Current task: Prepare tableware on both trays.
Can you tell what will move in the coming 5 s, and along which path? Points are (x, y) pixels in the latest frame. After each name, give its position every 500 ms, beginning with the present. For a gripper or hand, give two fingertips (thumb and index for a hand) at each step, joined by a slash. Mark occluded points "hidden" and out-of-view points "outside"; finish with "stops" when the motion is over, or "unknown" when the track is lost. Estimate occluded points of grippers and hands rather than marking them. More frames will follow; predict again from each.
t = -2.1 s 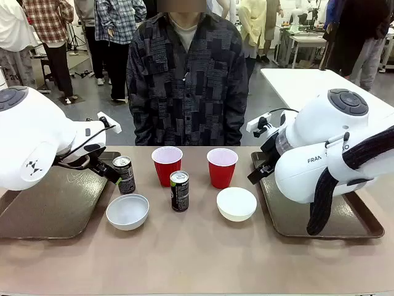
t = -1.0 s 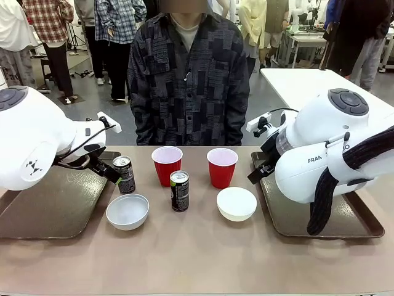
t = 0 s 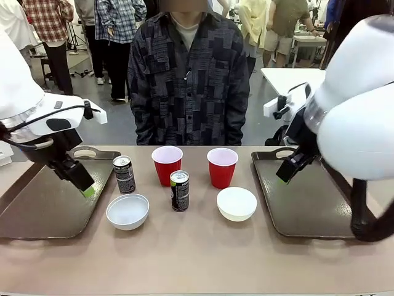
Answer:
red plastic cup: (167, 166) (167, 166) (167, 166) (167, 166) (167, 166) (167, 166) (167, 166) (167, 166) (167, 166) (168, 161) (175, 110)
hand on the left: outside outside outside outside outside outside outside (151, 134)/(144, 140) (171, 146)/(149, 160) (177, 151)/(158, 170) (188, 110)/(169, 127)
robot's left gripper: (89, 194)/(68, 177) (86, 192)/(64, 174) (69, 160)/(56, 156) (25, 129)/(36, 146) (30, 142)/(25, 162) (27, 148)/(17, 166) stops
robot's right gripper: (309, 160)/(284, 179) (317, 157)/(290, 176) (328, 165)/(306, 168) (347, 159)/(348, 140) (346, 175)/(341, 156) (346, 178)/(340, 159) (347, 179)/(340, 160) (347, 179)/(340, 160) (347, 179)/(340, 160) (348, 179)/(340, 160) (340, 163)/(314, 150)

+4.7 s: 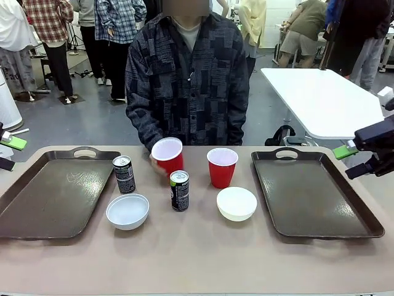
red plastic cup: (168, 158) (179, 79) (171, 66) (100, 113) (69, 145) (56, 165) stops
white bowl: (236, 204) (236, 204) (236, 204) (236, 204) (236, 204) (236, 204) (236, 204) (235, 200) (234, 196) (237, 182) (251, 174)
hand on the left: (179, 149)/(161, 170) (194, 84)/(174, 98) (187, 71)/(176, 80) (118, 110)/(88, 116) (84, 128)/(59, 133) (67, 135)/(52, 141) outside outside outside outside outside
hand on the right: outside outside outside outside outside outside outside outside outside (220, 146)/(224, 151) (195, 136)/(201, 142)
robot's right gripper: (348, 174)/(335, 155) (332, 166)/(300, 159) (300, 181)/(269, 180) (299, 182)/(268, 180) (271, 189)/(241, 190) (263, 198)/(248, 199) (254, 201)/(254, 201) (253, 199)/(252, 200) (253, 191)/(251, 191) (258, 176)/(257, 176) (269, 172)/(267, 172)

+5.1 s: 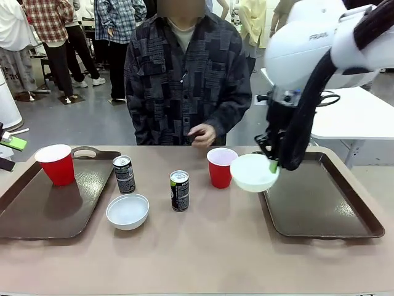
black soda can: (180, 191) (180, 191) (178, 175) (243, 123) (308, 152) (311, 162) (312, 168) stops
white bowl: (255, 173) (295, 173) (316, 171) (314, 173) (316, 200) (324, 208) (327, 205) (314, 181) (306, 192) (304, 201) (305, 205)
hand on the right: (188, 134)/(195, 139) (173, 170)/(188, 175) (168, 165)/(183, 173) (229, 108)/(243, 112) (296, 144)/(315, 145) (304, 143)/(323, 145) (292, 141)/(303, 137) outside outside outside outside
robot's right gripper: (278, 170)/(276, 170) (324, 172)/(323, 171) (337, 172)/(335, 172) (334, 173)/(332, 173) (336, 197)/(334, 197) (353, 209)/(352, 209) (347, 204)/(346, 204) (332, 180)/(330, 180) (323, 191)/(322, 191) (332, 200)/(312, 198) (336, 193)/(316, 193)

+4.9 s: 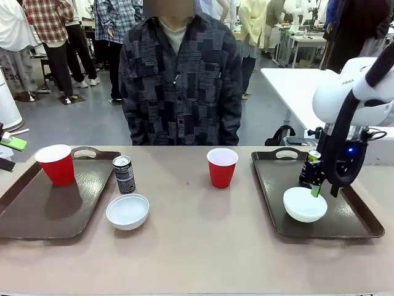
black soda can: (124, 175) (124, 175) (124, 175) (124, 175) (124, 175) (124, 175) (147, 133) (173, 85) (180, 69) (175, 85) (128, 141)
hand on the left: outside outside outside (143, 134)/(135, 143) (133, 157)/(111, 165) (135, 176)/(119, 181) (159, 133)/(144, 142) (186, 84)/(170, 97) (192, 70)/(177, 82) (187, 87)/(177, 95) (141, 142)/(126, 142)
robot's left gripper: (26, 148)/(16, 167) (26, 148)/(16, 167) (26, 148)/(16, 167) (26, 148)/(16, 167) (28, 158)/(12, 172) (50, 148)/(18, 151) (85, 158)/(47, 159) (91, 157)/(54, 159) (101, 157)/(64, 160) (114, 168)/(79, 172) (115, 185)/(81, 188)
robot's right gripper: (337, 194)/(313, 193) (355, 180)/(324, 182) (359, 177)/(326, 178) (359, 178)/(325, 179) (329, 174)/(306, 167) (338, 187)/(334, 166) (339, 202)/(341, 181) (341, 199)/(337, 176) (349, 179)/(338, 148) stops

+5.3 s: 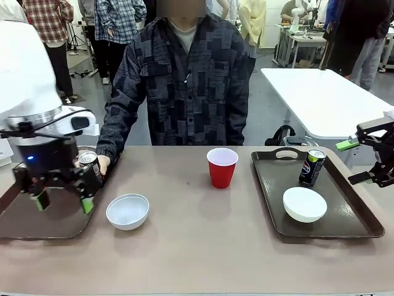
red plastic cup: (222, 168) (222, 168) (222, 168) (222, 168) (222, 168) (222, 168) (222, 168) (222, 168) (222, 168) (217, 155) (206, 124)
pale blue-white bowl: (127, 212) (127, 212) (127, 212) (127, 212) (127, 212) (128, 212) (130, 213) (131, 209) (126, 195) (108, 186) (86, 180)
hand on the left: (103, 172)/(78, 166) (106, 152)/(88, 151) (107, 139)/(94, 141) outside outside outside outside outside outside outside outside
hand on the right: outside outside outside outside outside outside outside outside (220, 144)/(231, 153) (210, 151)/(229, 166) (195, 124)/(210, 137)
robot's left gripper: (89, 209)/(51, 206) (81, 211)/(42, 208) (101, 202)/(66, 202) (120, 199)/(89, 200) (122, 209)/(99, 210) (120, 212)/(107, 212) (115, 215)/(111, 215) (114, 214)/(113, 214) (110, 192)/(109, 193) (75, 179)/(73, 179) (41, 172)/(39, 172)

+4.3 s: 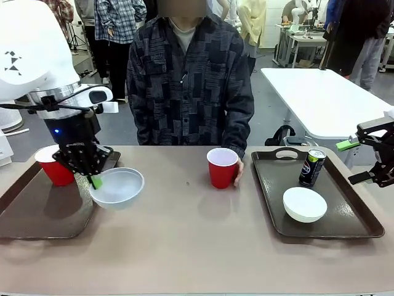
red plastic cup: (222, 168) (210, 136) (199, 105) (188, 73) (257, 135) (286, 166) stops
pale blue-white bowl: (116, 188) (95, 183) (73, 177) (51, 171) (50, 186) (51, 198) (53, 201) stops
hand on the right: (215, 162)/(237, 178) (201, 135)/(218, 148) (187, 109)/(198, 119) (172, 82)/(179, 90) (241, 137)/(267, 142) (269, 163)/(299, 166) (267, 155)/(289, 150) outside outside outside outside
robot's left gripper: (95, 186)/(93, 186) (51, 173)/(49, 173) (34, 172)/(32, 172) (34, 172)/(33, 173) (31, 189)/(30, 190) (34, 200)/(33, 200) (44, 198)/(23, 201) (45, 195)/(19, 199) (44, 189)/(12, 193) (40, 182)/(7, 186) (40, 183)/(7, 186)

